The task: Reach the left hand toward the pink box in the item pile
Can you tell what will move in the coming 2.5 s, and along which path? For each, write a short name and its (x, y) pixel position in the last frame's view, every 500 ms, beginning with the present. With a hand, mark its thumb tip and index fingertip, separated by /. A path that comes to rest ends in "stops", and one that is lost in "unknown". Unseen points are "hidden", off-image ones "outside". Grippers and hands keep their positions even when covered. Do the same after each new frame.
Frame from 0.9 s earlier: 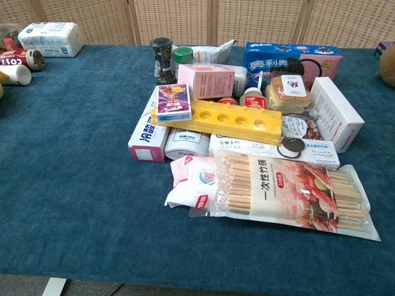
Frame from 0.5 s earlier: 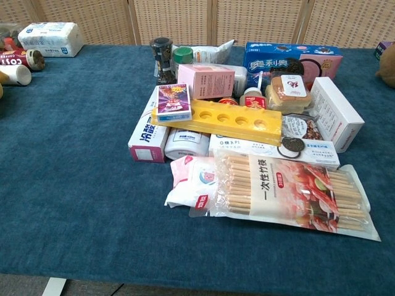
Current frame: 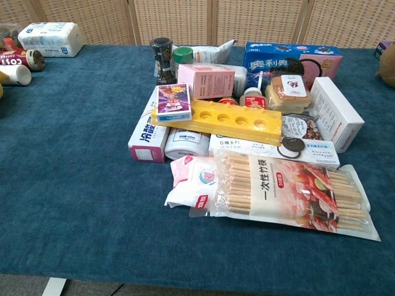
purple playing card box: (173, 103) (173, 103) (173, 103) (173, 103) (174, 104) (152, 70)
left robot hand: outside (33, 109)/(60, 48) (103, 114)/(125, 55) (144, 123)/(163, 69) (165, 128)/(181, 80) (148, 96)/(160, 47)

